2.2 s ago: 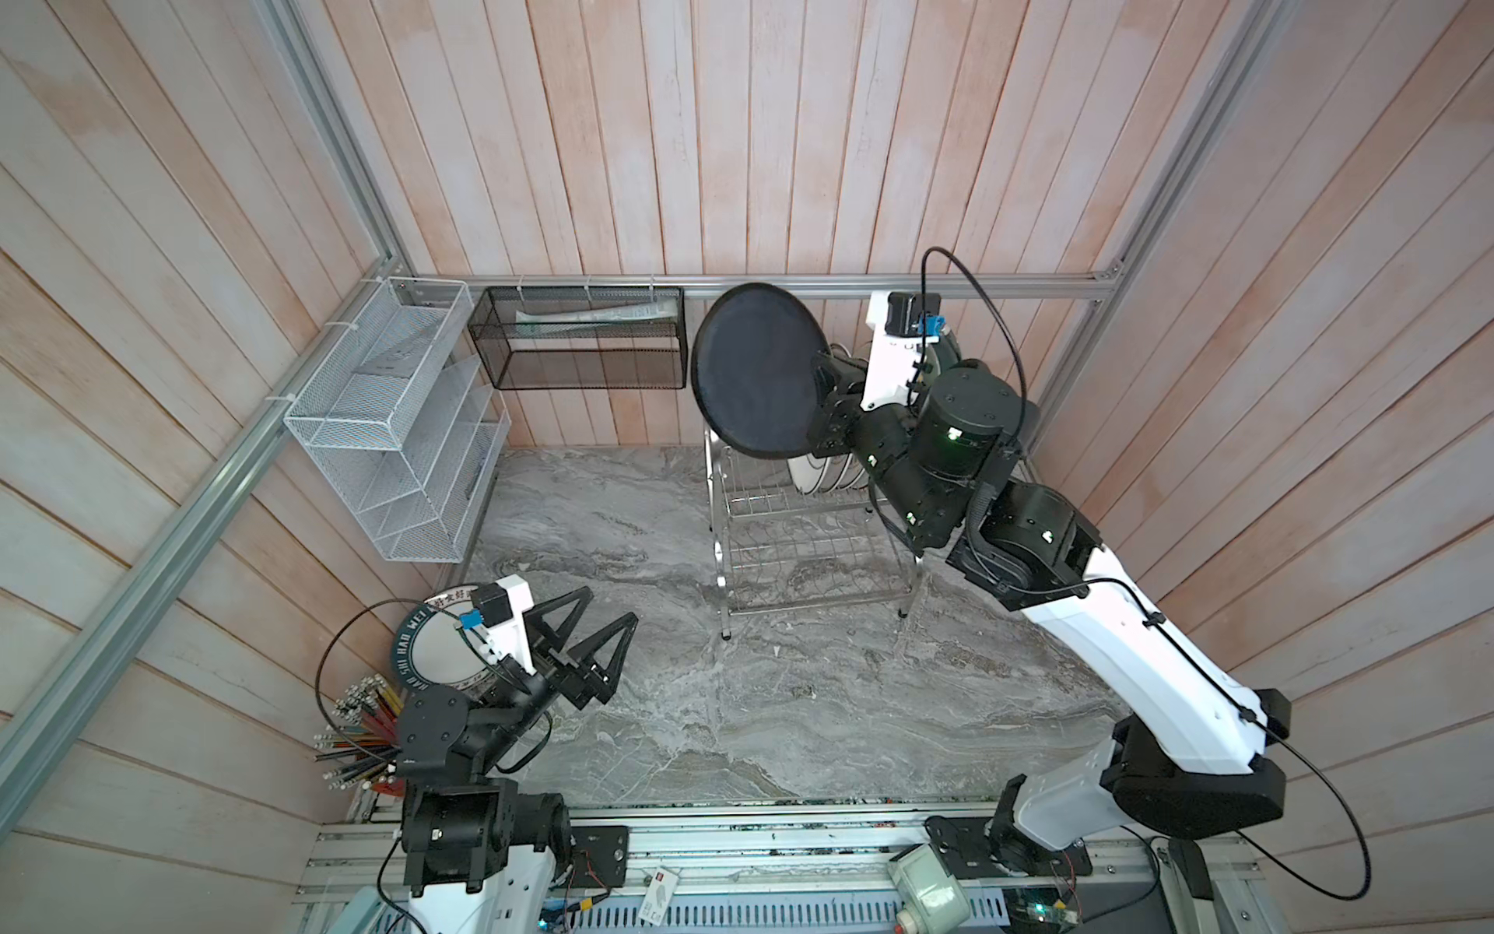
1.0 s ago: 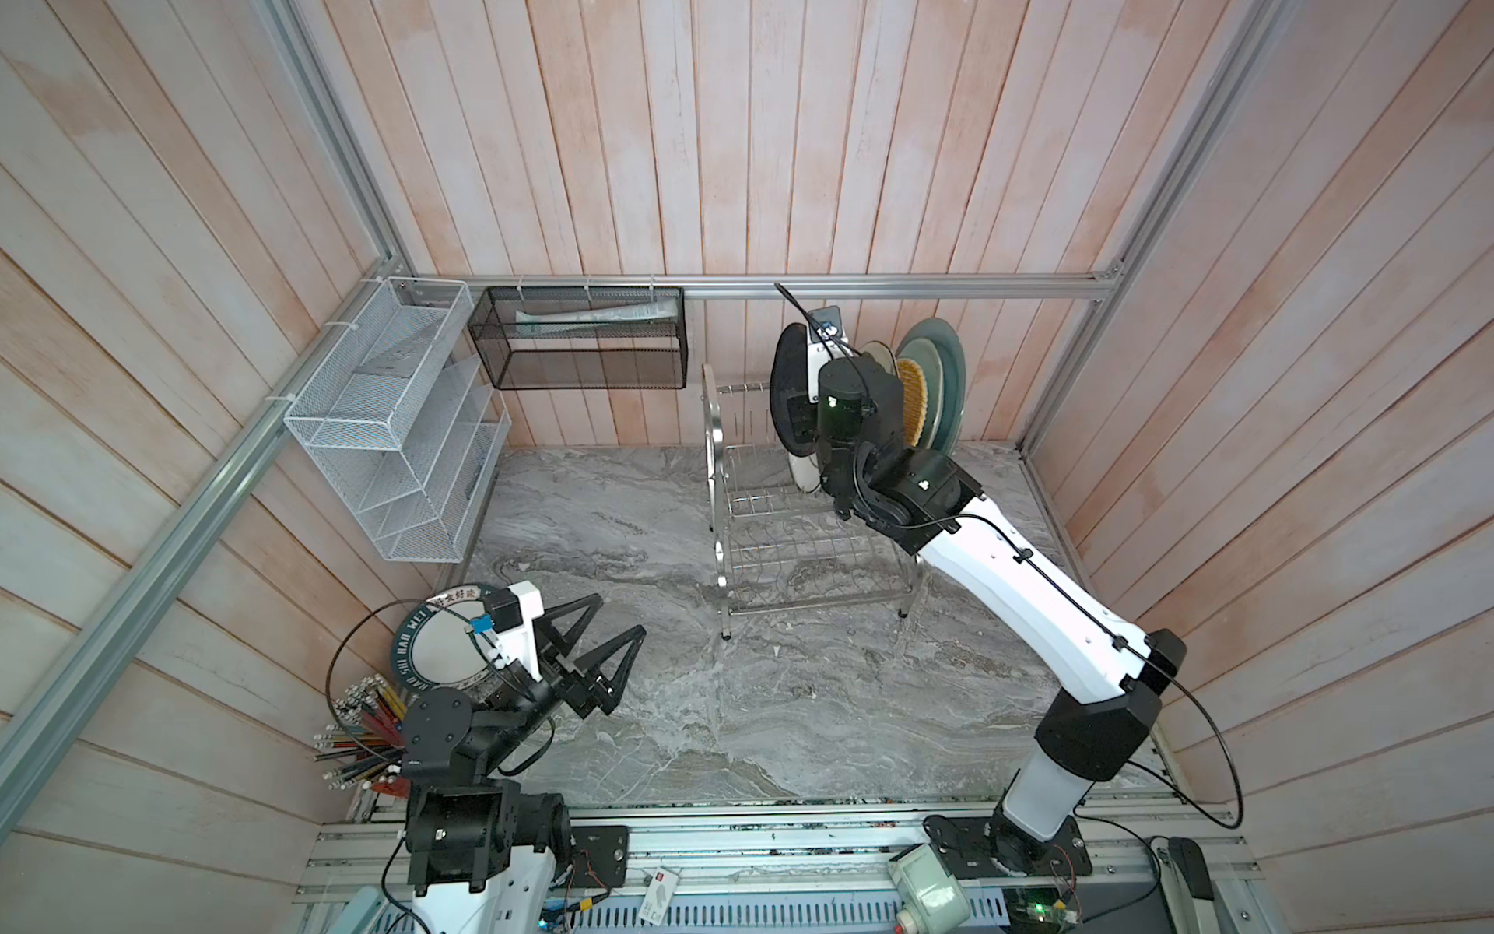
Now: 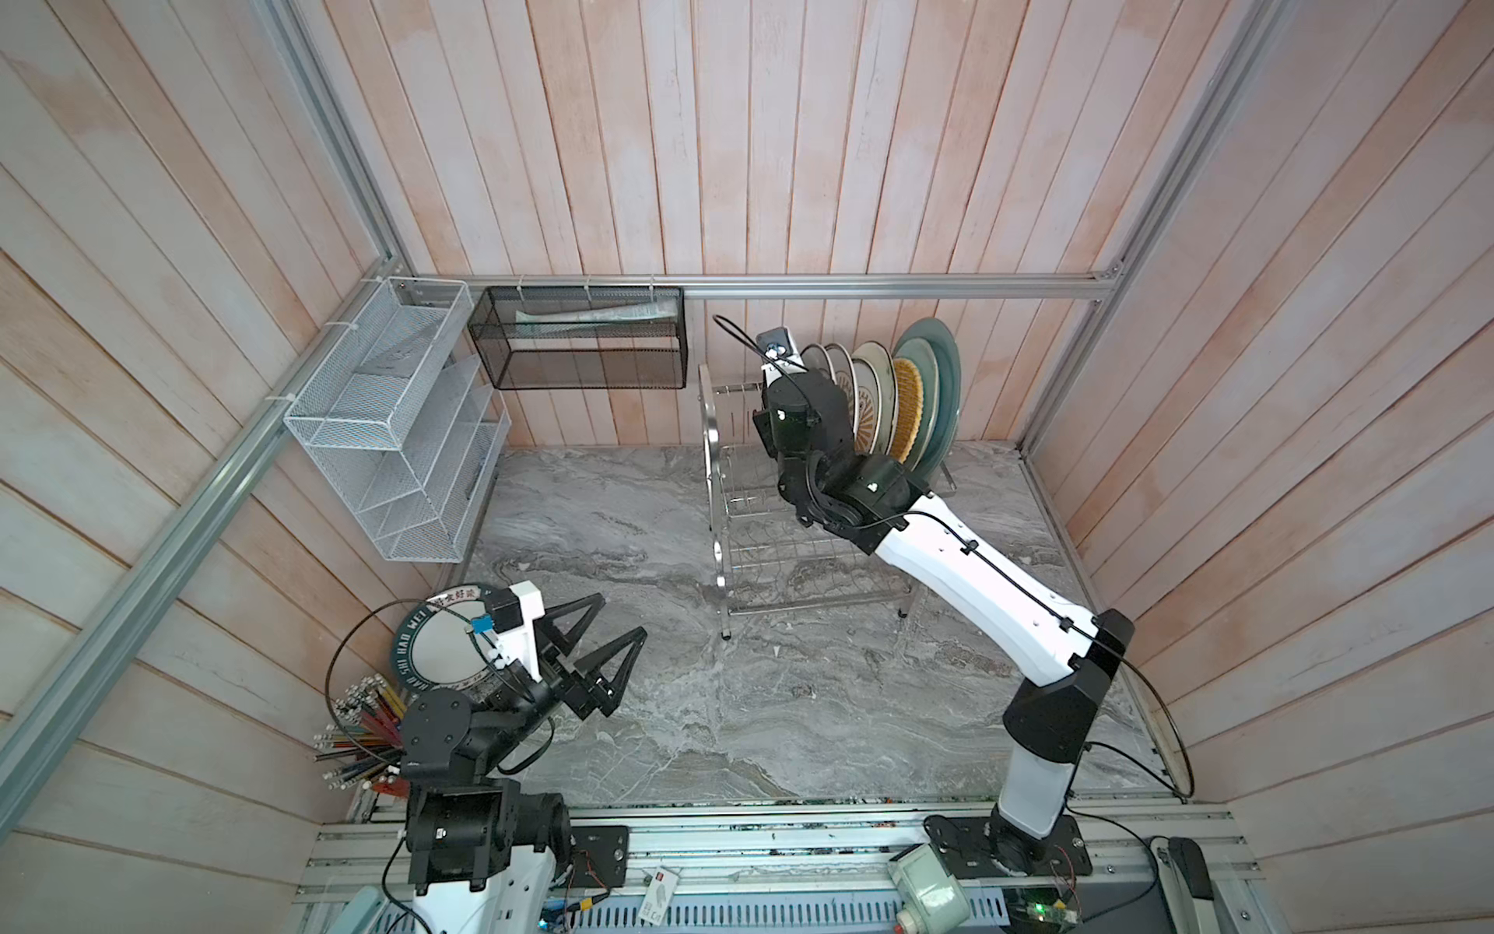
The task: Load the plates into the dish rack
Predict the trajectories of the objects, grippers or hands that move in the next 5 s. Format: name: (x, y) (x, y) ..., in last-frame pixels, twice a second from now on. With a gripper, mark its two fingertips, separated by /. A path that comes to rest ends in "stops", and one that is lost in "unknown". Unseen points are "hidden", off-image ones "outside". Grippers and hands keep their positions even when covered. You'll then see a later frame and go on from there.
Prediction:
robot's left gripper: (603, 597)/(644, 630) (603, 598)/(644, 630) (603, 598)/(644, 630) (603, 598)/(643, 630) (603, 598)/(643, 630) (603, 598)/(643, 630) (597, 595)/(634, 603) (596, 633)/(606, 585) (549, 672)/(532, 623) (516, 691)/(492, 648) (491, 684)/(465, 657)
robot's right gripper: (794, 382)/(801, 380) (790, 397)/(797, 394) (790, 413)/(798, 410) (785, 416)/(802, 411) (776, 417)/(811, 406) (769, 399)/(819, 384) (824, 467)/(905, 440) (791, 573)/(855, 534) (759, 626)/(813, 579) (742, 644)/(793, 598) (721, 647)/(773, 602)

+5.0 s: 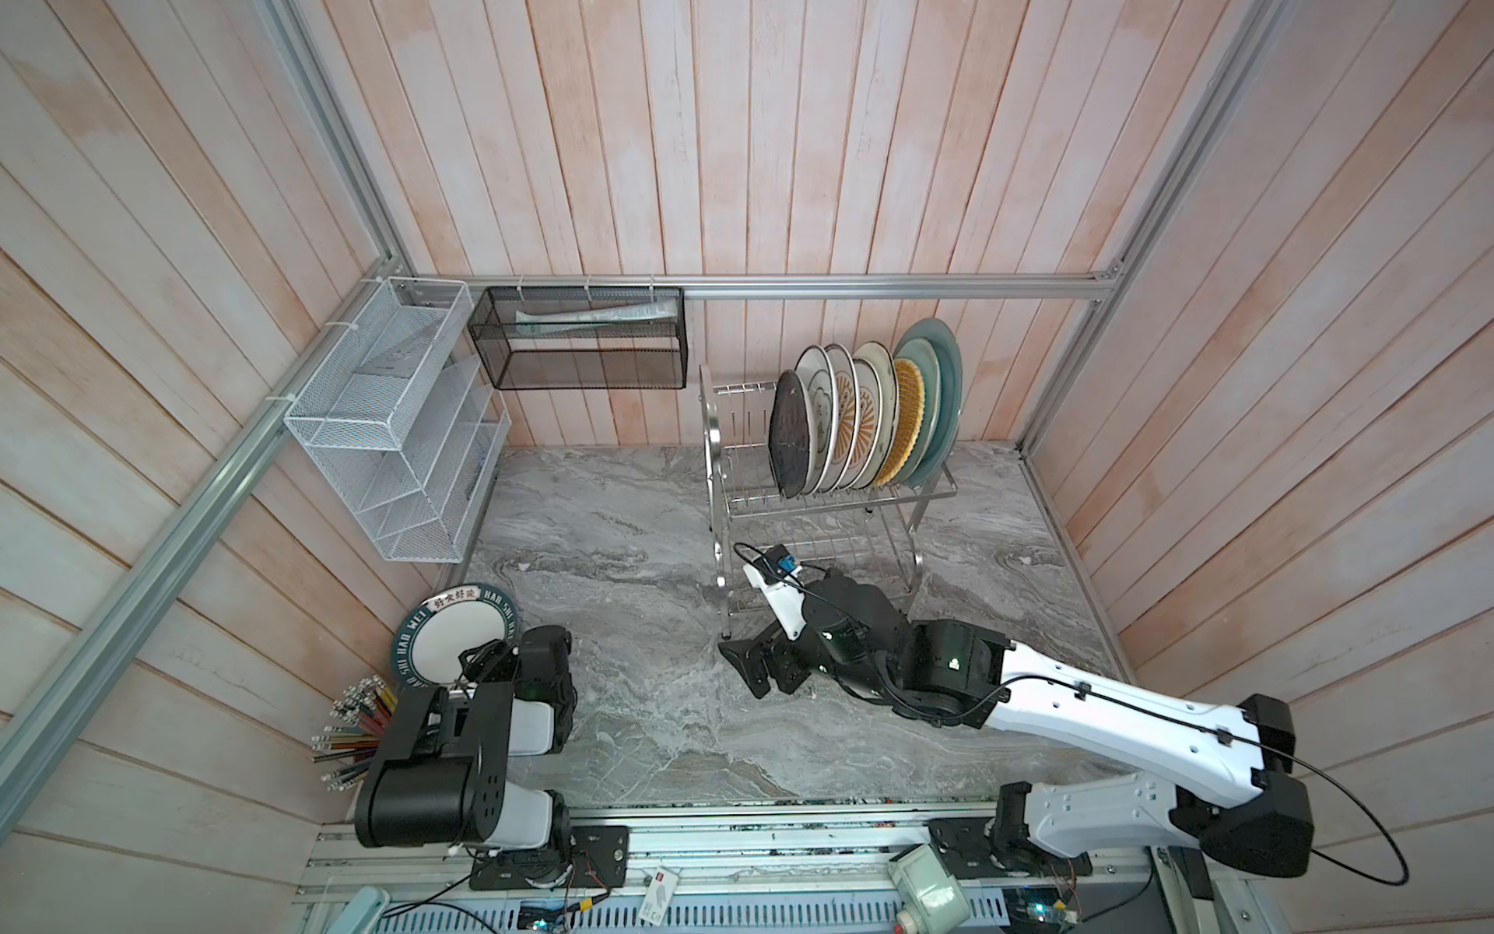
white plate with green lettered rim: (455, 640) (455, 640) (456, 639) (479, 625) (535, 594) (570, 574) (613, 578) (663, 603) (682, 615) (670, 608) (665, 545)
robot's left gripper: (491, 684)/(465, 657) (490, 674)/(473, 660) (489, 664)/(482, 659) (498, 658)/(496, 656) (559, 638)/(559, 636) (569, 621)/(569, 619) (597, 609)/(598, 607) (631, 637)/(632, 636) (643, 649)/(644, 649) (641, 646)/(647, 643) (623, 628)/(641, 649)
robot's right gripper: (721, 647)/(773, 602) (718, 646)/(770, 602) (725, 646)/(777, 603) (730, 649)/(781, 606) (745, 643)/(797, 602) (758, 630)/(808, 595) (770, 613)/(819, 585) (742, 616)/(786, 593) (733, 595)/(736, 594) (722, 588)/(726, 586) (721, 525)/(725, 524)

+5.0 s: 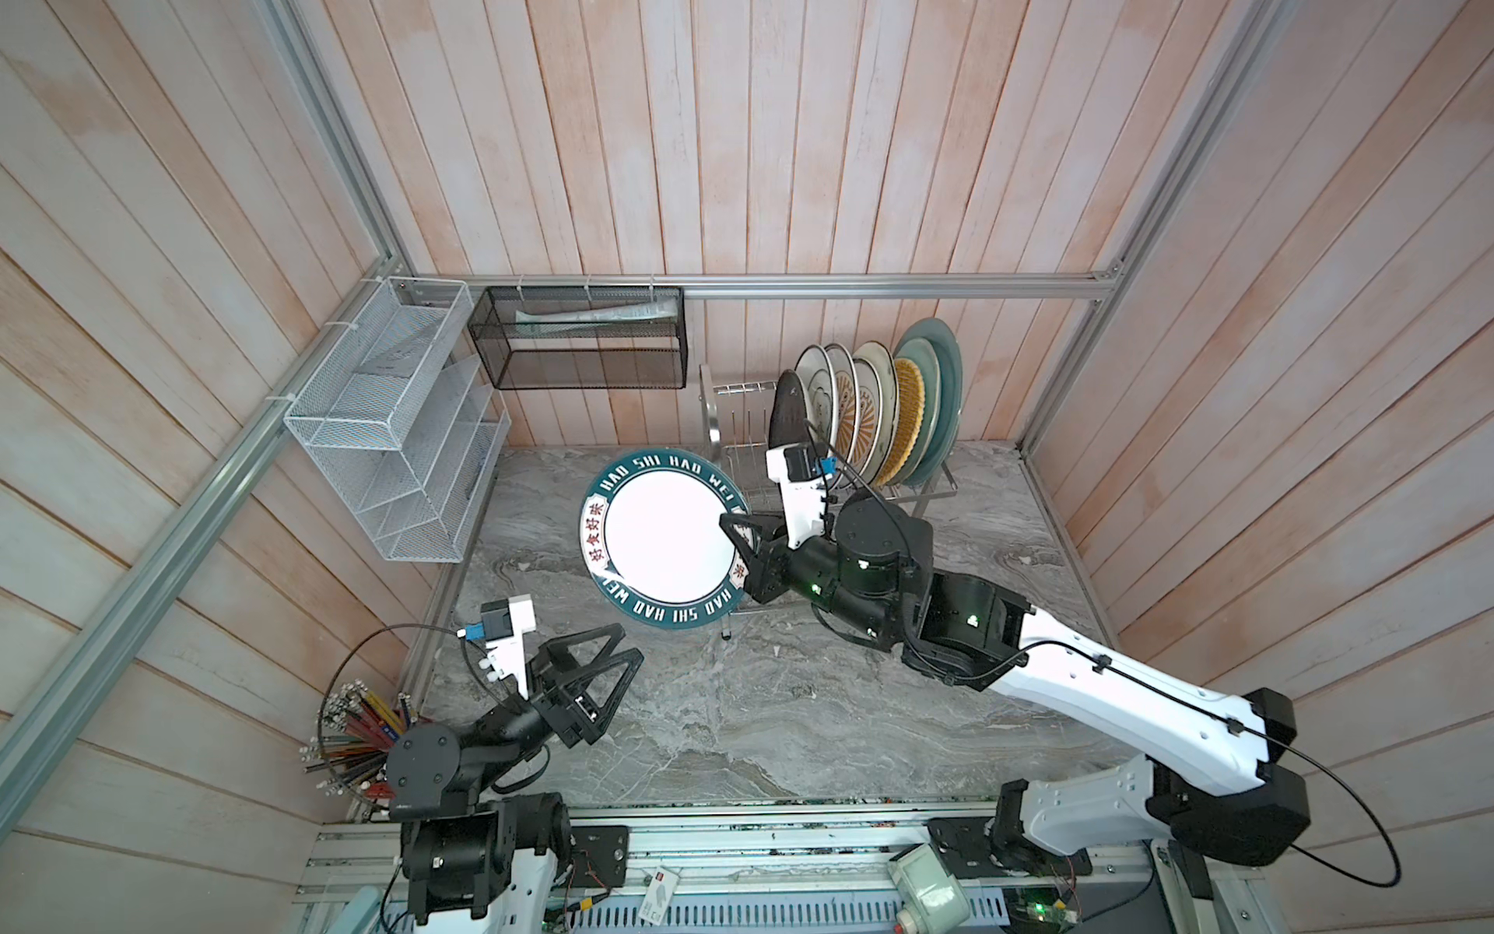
white plate with green lettered rim: (665, 539) (712, 364) (770, 346) (763, 362) (763, 385) (767, 400) (770, 409) (761, 418) (757, 420) (764, 421) (774, 422)
robot's left gripper: (622, 627)/(640, 652) (611, 618)/(638, 650) (604, 610)/(642, 642) stops
robot's right gripper: (722, 518)/(727, 516) (768, 365)/(775, 365) (809, 346)/(816, 345) (786, 352)/(792, 352) (782, 373)/(787, 373) (783, 394)/(788, 394) (784, 402)/(789, 402) (773, 416)/(781, 415) (759, 427)/(774, 425) (761, 430)/(784, 428) (756, 426)/(795, 422)

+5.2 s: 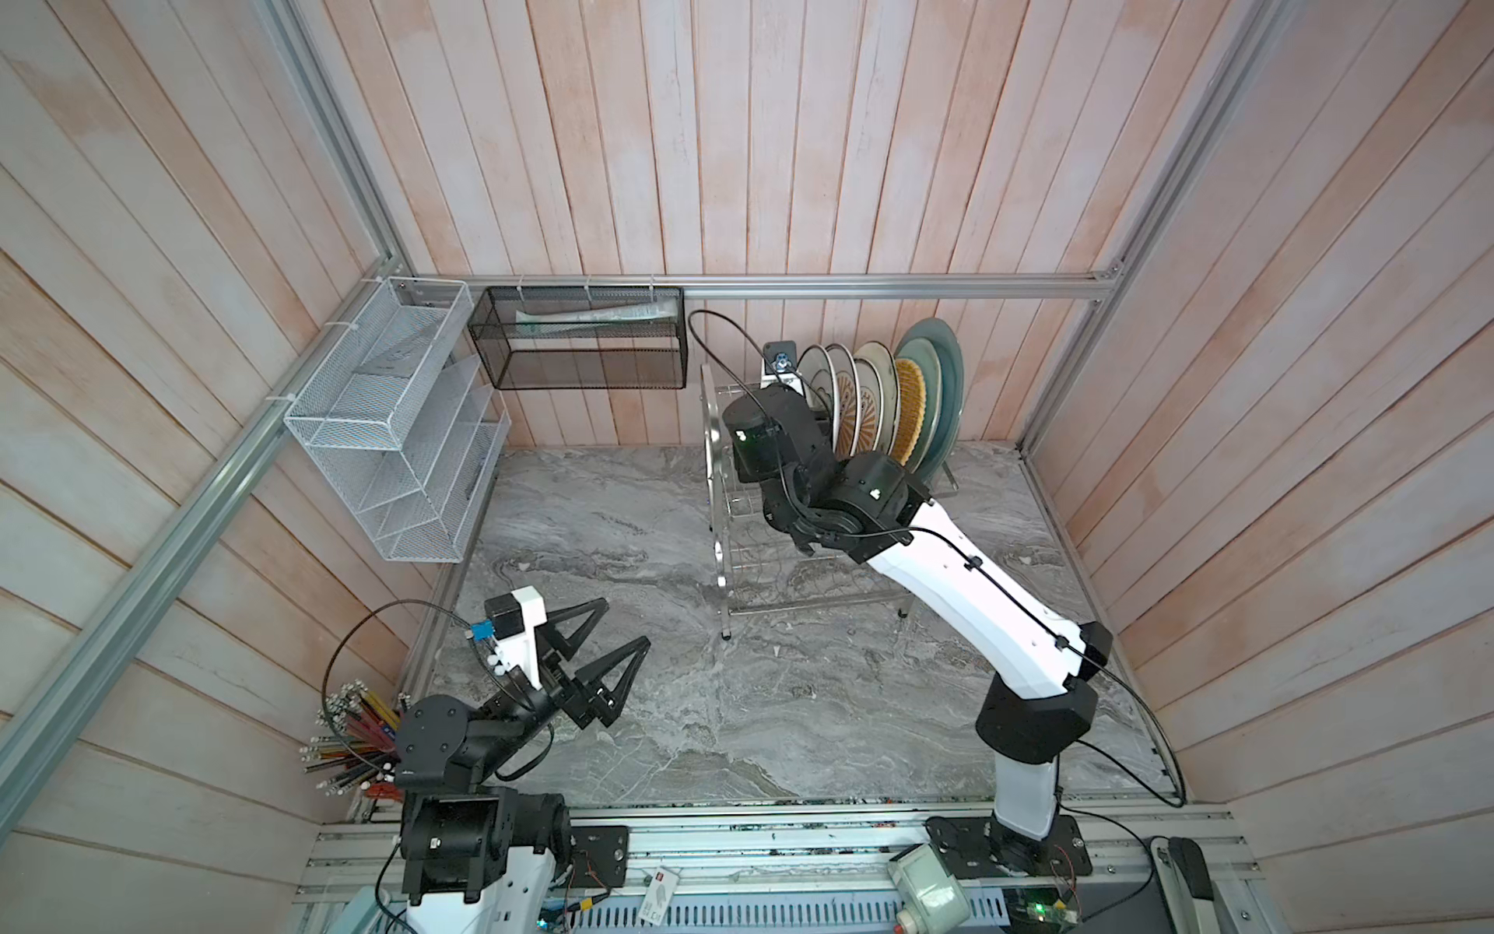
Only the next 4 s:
robot's left gripper: (607, 602)/(647, 639) (607, 601)/(647, 638) (610, 601)/(648, 638) (602, 592)/(643, 612) (525, 599)/(574, 566) (502, 615)/(558, 588) (530, 575)/(587, 561) stops
robot's right gripper: (749, 417)/(803, 412) (755, 379)/(842, 370) (1005, 356)/(1091, 372) (1019, 497)/(1072, 528) (990, 544)/(1043, 566) (975, 545)/(1032, 559) (967, 538)/(1027, 547) (946, 569)/(1004, 573) (949, 566)/(1007, 570)

